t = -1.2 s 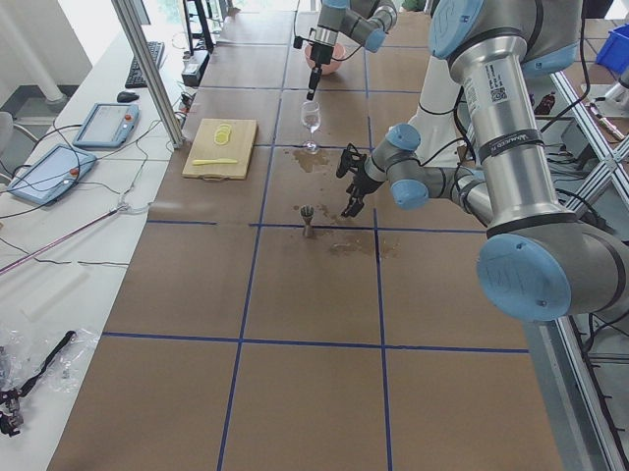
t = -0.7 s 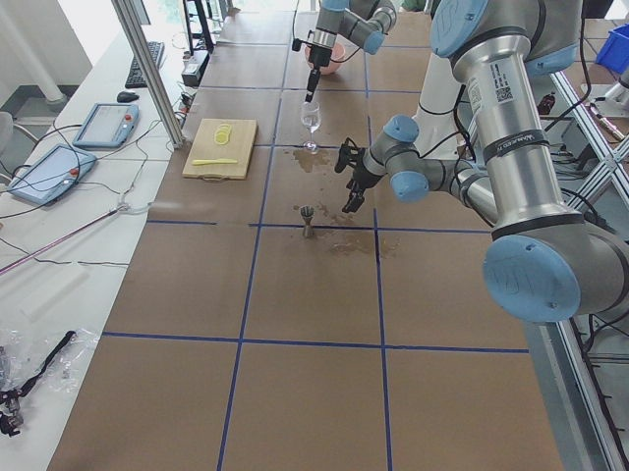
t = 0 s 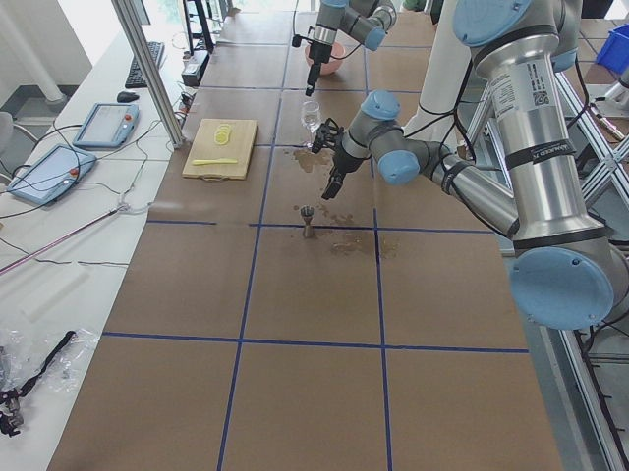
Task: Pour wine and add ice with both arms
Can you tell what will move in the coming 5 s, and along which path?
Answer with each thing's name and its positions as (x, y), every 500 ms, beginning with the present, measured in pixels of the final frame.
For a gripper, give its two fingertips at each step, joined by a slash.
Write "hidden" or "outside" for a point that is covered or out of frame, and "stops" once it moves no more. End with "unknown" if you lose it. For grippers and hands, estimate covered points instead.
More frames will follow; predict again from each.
robot's left gripper: (325, 199)/(333, 177) (297, 189)/(308, 169) (255, 194)/(268, 173) (225, 231)/(241, 205) (222, 277)/(239, 247) (253, 319)/(266, 286) (268, 345)/(277, 310) (272, 351)/(279, 315) (268, 341)/(275, 306) (264, 338)/(272, 303) (263, 337)/(271, 302)
robot's right gripper: (307, 98)/(309, 94) (303, 86)/(305, 80) (290, 68)/(289, 57) (283, 46)/(280, 35) (283, 22)/(279, 13) (297, 15)/(293, 7) (300, 14)/(297, 6) (299, 10)/(298, 3) (299, 8)/(299, 2) (300, 9)/(300, 2) (306, 9)/(305, 2)

